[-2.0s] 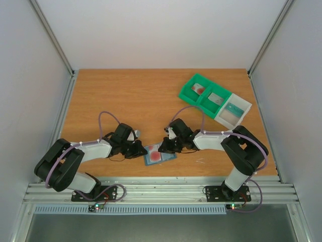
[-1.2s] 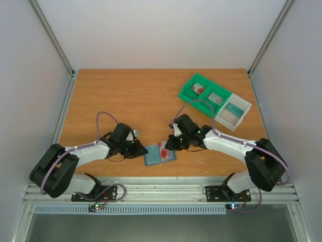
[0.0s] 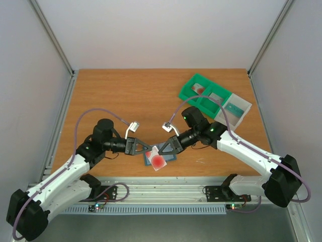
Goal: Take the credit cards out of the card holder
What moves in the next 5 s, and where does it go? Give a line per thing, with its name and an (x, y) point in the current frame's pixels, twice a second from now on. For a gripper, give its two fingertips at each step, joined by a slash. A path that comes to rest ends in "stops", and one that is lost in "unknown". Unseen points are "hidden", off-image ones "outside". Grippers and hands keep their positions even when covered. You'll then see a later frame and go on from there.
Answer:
white card with red circles: (156, 158) (155, 159) (155, 158) (155, 156) (155, 140) (150, 128) (149, 123) (148, 123) (149, 126) (155, 118) (176, 102)
robot's left gripper: (150, 149)/(151, 149) (151, 148)/(151, 148) (151, 148)/(151, 149) (151, 147)/(151, 147) (148, 132)/(148, 132) (142, 121)/(142, 121) (140, 118)/(140, 118) (139, 118)/(139, 118) (134, 124)/(139, 120) (125, 132)/(136, 126) (129, 139)/(143, 135)
robot's right gripper: (159, 154)/(159, 154) (159, 153)/(159, 153) (159, 153)/(159, 153) (158, 149)/(159, 146) (157, 137)/(162, 135) (154, 128)/(160, 127) (156, 127)/(158, 127) (156, 127)/(156, 127) (157, 128)/(157, 128) (161, 122)/(161, 122) (179, 102)/(179, 102)

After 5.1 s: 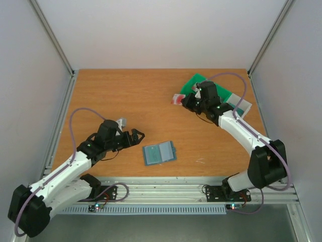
white card with red circles: (179, 99) (195, 91) (198, 89) stops
robot's left gripper: (130, 140)/(144, 136) (135, 145)/(148, 142) (135, 145)/(148, 141) (136, 144)/(149, 140) (136, 145)/(149, 141) (135, 144)/(148, 140) (135, 144)/(147, 140) (135, 144)/(147, 140) (134, 144)/(147, 140) stops
robot's right gripper: (181, 101)/(181, 101) (198, 89)/(198, 89) (202, 87)/(202, 87) (200, 81)/(200, 81) (199, 81)/(199, 81) (199, 80)/(199, 80) (199, 79)/(199, 79) (199, 82)/(200, 83) (199, 82)/(201, 83) (200, 84)/(202, 85) (197, 82)/(200, 83)

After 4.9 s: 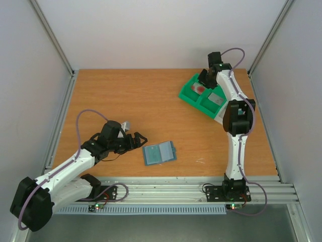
blue card holder: (159, 153) (159, 153) (159, 153) (159, 153) (159, 153) (156, 154) (154, 152) stops
teal credit card: (153, 154) (153, 154) (153, 154) (153, 154) (153, 154) (151, 154) (148, 153) stops
robot's left gripper: (134, 146)/(146, 141) (134, 148)/(146, 144) (135, 148)/(147, 144) (139, 148)/(150, 143) (136, 146)/(147, 141) (134, 147)/(144, 143) (136, 151)/(143, 148) (139, 151)/(145, 147) (137, 151)/(144, 147) (138, 150)/(145, 146) (139, 151)/(146, 147)
robot's right gripper: (199, 82)/(202, 83) (184, 92)/(188, 92) (175, 120)/(179, 119) (163, 139)/(166, 138) (158, 150)/(160, 149) (153, 153)/(153, 153) stops

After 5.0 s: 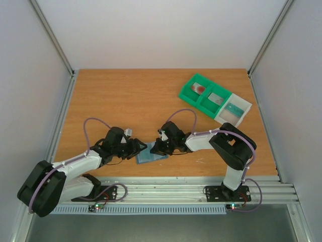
robot's right gripper: (151, 152)/(151, 152) (151, 152)/(151, 152) (152, 153)/(152, 153) (153, 153)/(153, 153) (152, 153)/(153, 153) (153, 153)/(153, 153) (153, 153)/(153, 153) (153, 153)/(153, 153) (152, 153)/(152, 153) (156, 151)/(159, 150) (164, 149)/(167, 148)

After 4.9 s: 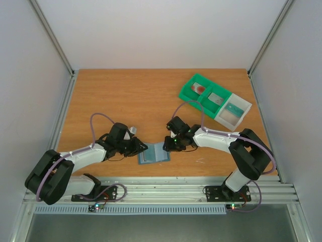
teal credit card: (149, 152) (151, 152) (155, 153) (157, 153) (160, 153) (160, 154) (160, 154) (160, 154) (160, 154) (160, 153) (158, 152)
robot's left gripper: (145, 149)/(147, 148) (146, 148)/(149, 146) (153, 150)/(157, 148) (155, 150)/(159, 147) (155, 147)/(160, 144) (150, 146)/(154, 144) (151, 150)/(155, 148) (152, 151)/(156, 149) (154, 152)/(156, 150) (155, 151)/(155, 151) (153, 151)/(153, 151)

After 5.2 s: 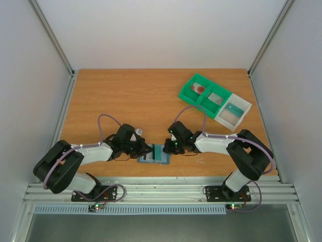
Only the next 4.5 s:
teal credit card: (157, 152) (153, 150) (149, 144) (146, 138) (145, 135) (145, 135) (149, 133) (155, 127) (160, 122) (167, 116)
robot's left gripper: (152, 151)/(152, 151) (149, 148)/(149, 148) (147, 143)/(147, 143) (141, 137)/(141, 137) (140, 133)/(140, 133) (140, 134)/(140, 134) (140, 135)/(141, 134) (135, 138)/(144, 129) (133, 137)/(144, 132) (132, 140)/(144, 136)
robot's right gripper: (164, 150)/(164, 150) (168, 150)/(169, 149) (163, 141)/(165, 139) (158, 147)/(158, 144) (151, 150)/(151, 143) (149, 145)/(149, 141) (148, 140)/(148, 140) (150, 139)/(150, 139) (158, 125)/(158, 125) (170, 116)/(170, 116)

